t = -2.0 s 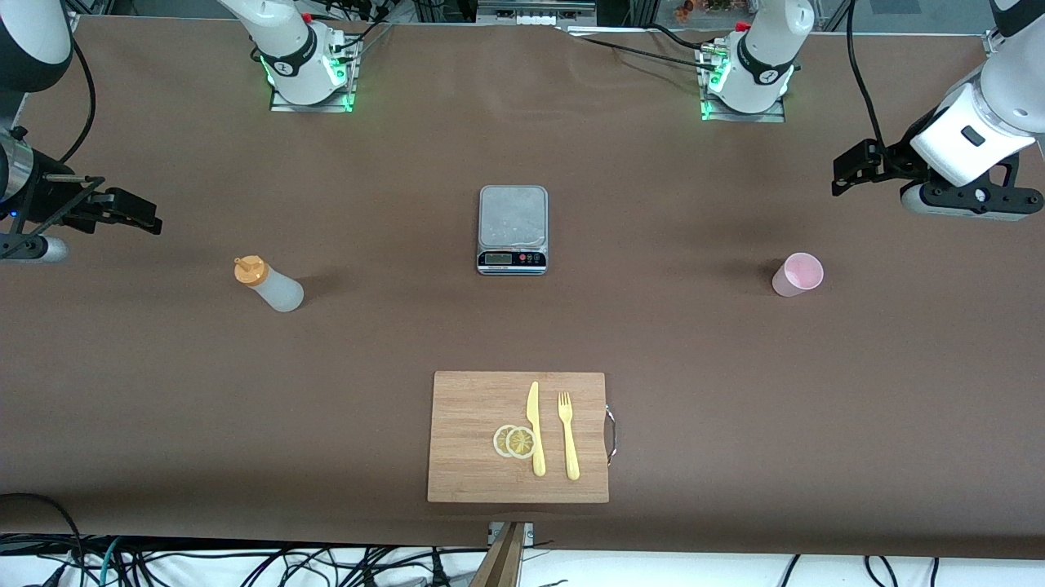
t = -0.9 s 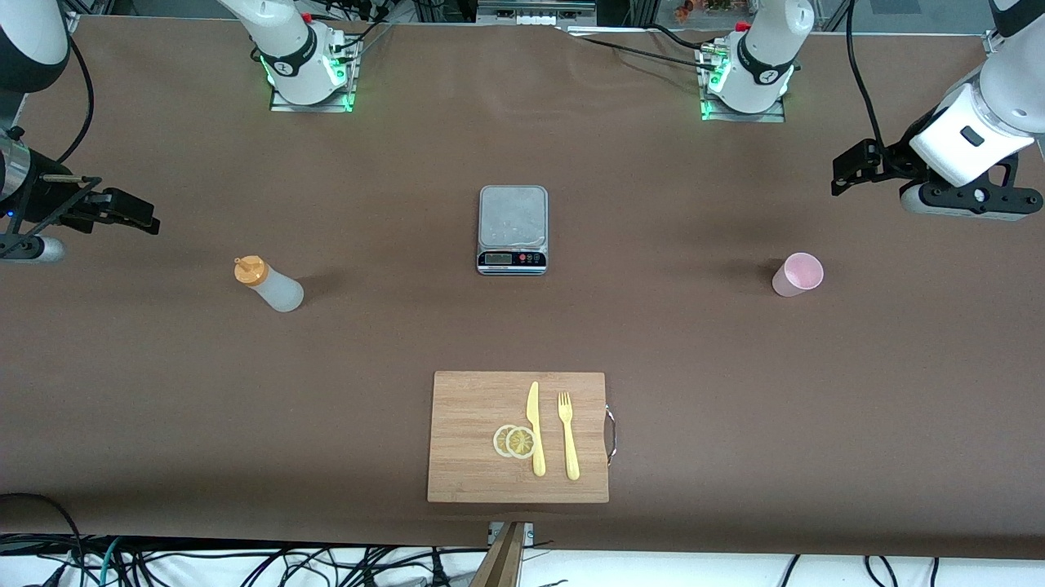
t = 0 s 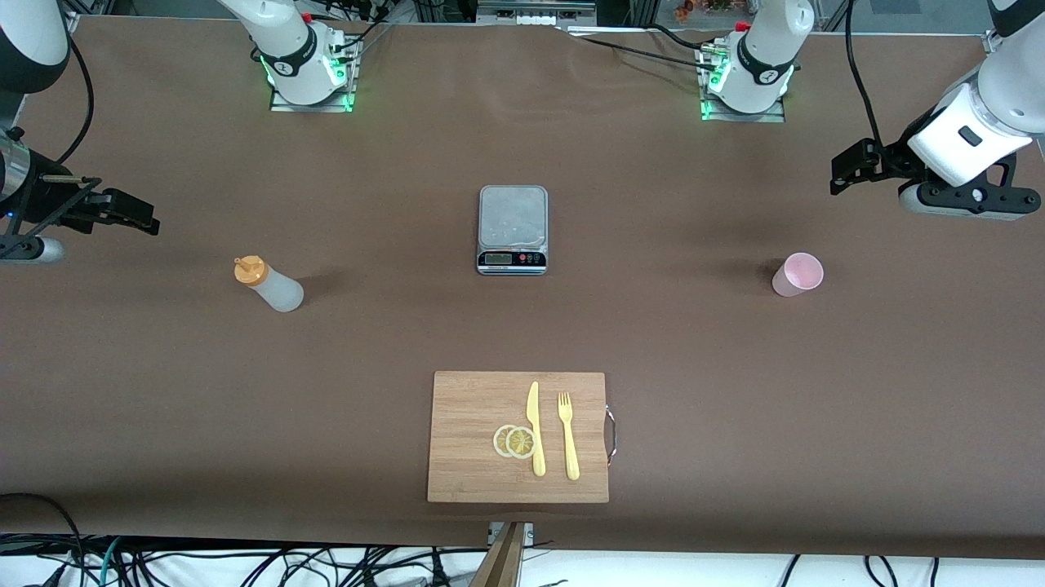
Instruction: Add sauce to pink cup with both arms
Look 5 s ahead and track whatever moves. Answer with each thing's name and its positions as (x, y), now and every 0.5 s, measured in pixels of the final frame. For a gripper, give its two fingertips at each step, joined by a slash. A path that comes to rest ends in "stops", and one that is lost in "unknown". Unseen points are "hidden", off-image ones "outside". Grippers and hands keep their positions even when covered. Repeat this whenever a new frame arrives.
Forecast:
pink cup: (797, 274) (797, 274) (797, 274) (797, 274) (797, 274) (797, 274) (797, 274) (797, 274) (797, 274) (784, 266) (771, 258)
robot's left gripper: (835, 188)/(897, 193) (835, 188)/(897, 193) (834, 188)/(896, 193) (827, 198)/(887, 203) (853, 214)/(910, 221) (842, 241)/(894, 250) (807, 262)/(853, 272) (804, 270)/(847, 281) (808, 271)/(827, 276) (816, 272)/(817, 273) (793, 262)/(795, 263)

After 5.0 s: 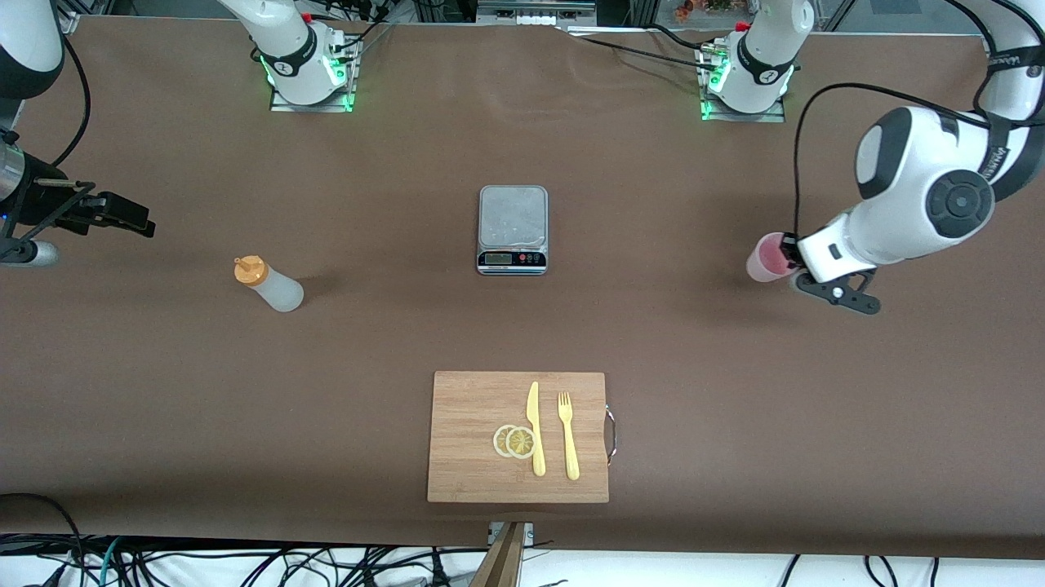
pink cup: (771, 258) (645, 237) (545, 219) (513, 209) stops
robot's left gripper: (789, 262)/(791, 263) (664, 238)/(666, 238) (555, 214)/(556, 214) (531, 206)/(533, 206) (523, 205)/(537, 204) (529, 198)/(574, 196) (639, 206)/(695, 207) (763, 230)/(823, 237) (845, 216)/(907, 218) (837, 194)/(901, 197) (837, 194)/(901, 197)
robot's right gripper: (88, 229)/(149, 232) (88, 230)/(148, 232) (82, 230)/(142, 233) (89, 235)/(147, 240) (94, 239)/(151, 244) (74, 243)/(132, 238) (72, 260)/(122, 234) (114, 283)/(137, 242) (173, 292)/(177, 247) (226, 284)/(223, 241) (249, 289)/(247, 246)

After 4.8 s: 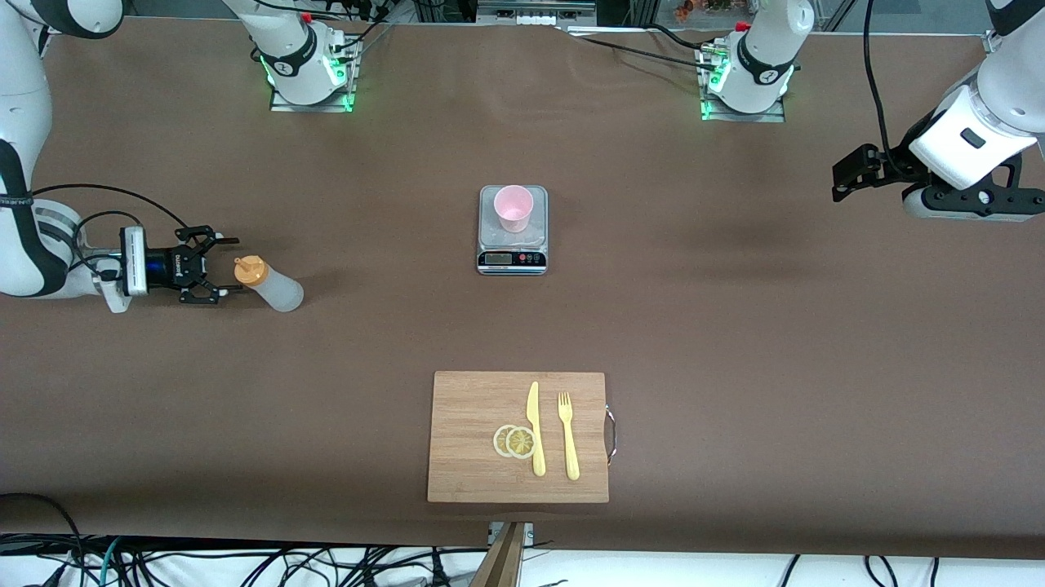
sauce bottle with orange cap: (269, 284) (269, 284) (269, 284) (272, 284) (272, 286) (268, 299) (291, 321) (334, 320) (364, 303) (390, 283) (416, 262)
robot's right gripper: (243, 285)/(239, 242) (258, 296)/(257, 253) (275, 298)/(274, 256) (289, 300)/(287, 259) (299, 289)/(298, 269) (292, 304)/(292, 289) (320, 332)/(320, 317) (352, 333)/(352, 318) (378, 316)/(376, 301) (393, 297)/(391, 283) (416, 274)/(415, 259)

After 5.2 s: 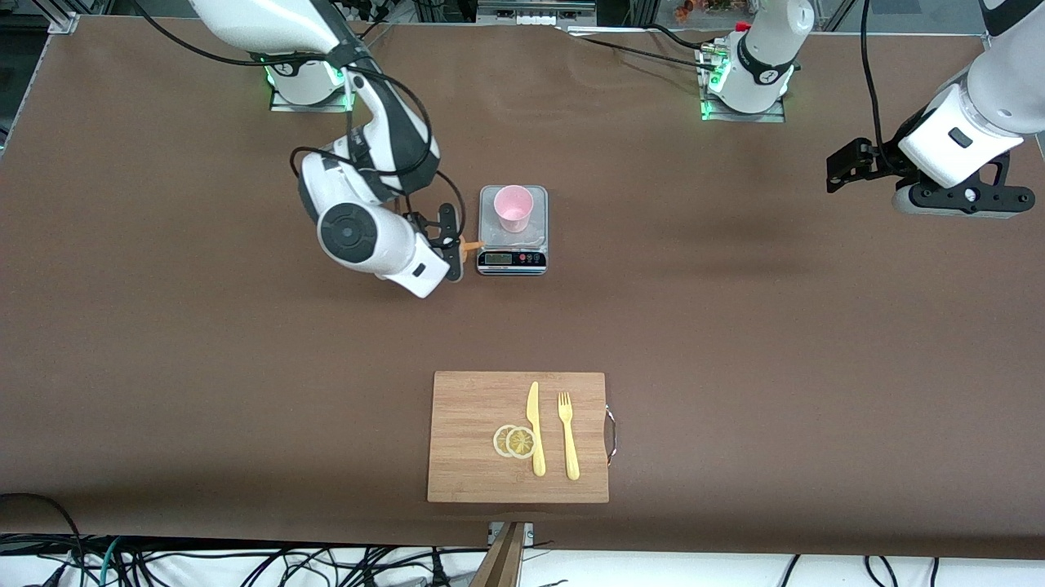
sauce bottle with orange cap: (429, 251) (438, 238) (440, 226) (443, 216) (444, 209) (444, 205) (444, 205) (444, 204) (446, 205) (451, 208) (454, 209)
robot's right gripper: (428, 264)/(427, 249) (438, 251)/(438, 236) (440, 238)/(440, 224) (442, 226)/(441, 212) (437, 222)/(437, 208) (435, 215)/(434, 201) (431, 217)/(431, 203) (435, 216)/(434, 202) (436, 216)/(435, 202) (443, 222)/(442, 208) (448, 222)/(447, 208)

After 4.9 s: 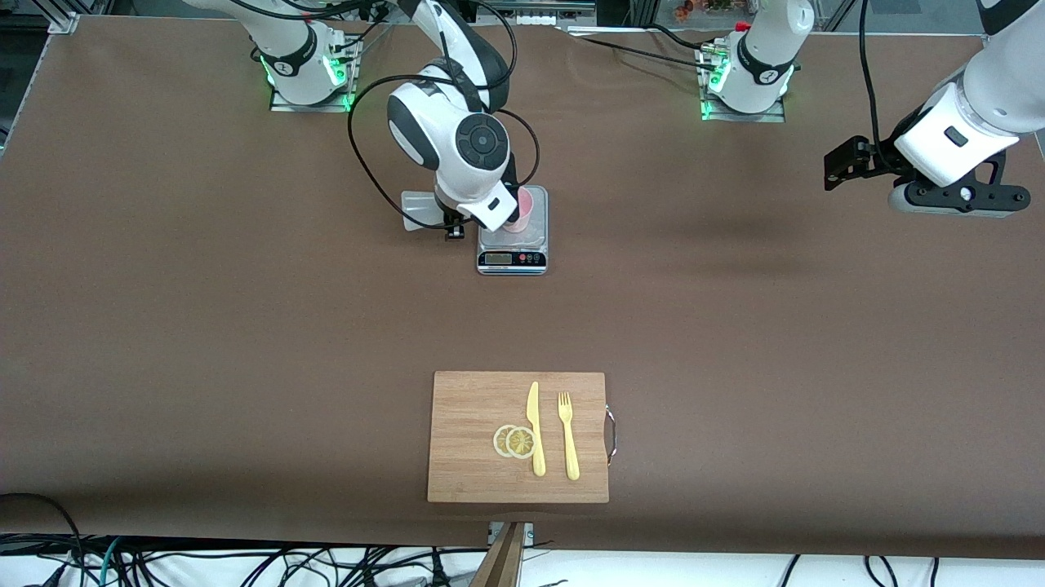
sauce bottle with orange cap: (454, 209) (450, 214) (408, 238) (367, 263) (331, 280) (312, 278) (293, 276) (281, 274) stops
robot's right gripper: (446, 222)/(446, 208) (452, 224)/(450, 210) (440, 238)/(438, 224) (390, 274)/(387, 260) (339, 295)/(337, 280) (307, 288)/(304, 273) (298, 280)/(296, 266) (306, 275)/(305, 262) (307, 274)/(305, 261) (296, 288)/(293, 254) (263, 300)/(263, 259)

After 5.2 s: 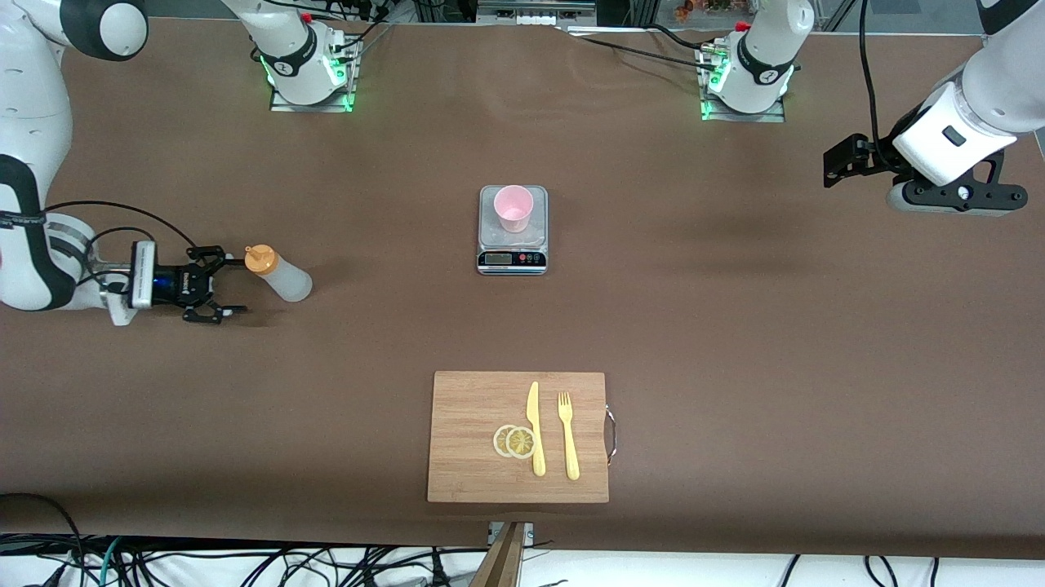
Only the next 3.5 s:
robot's right gripper: (246, 306)/(247, 263) (199, 329)/(202, 284) (192, 360)/(199, 315) (213, 376)/(235, 339) (194, 341)/(241, 313) (111, 299)/(172, 274) (35, 282)/(105, 263) (64, 262)/(128, 255)

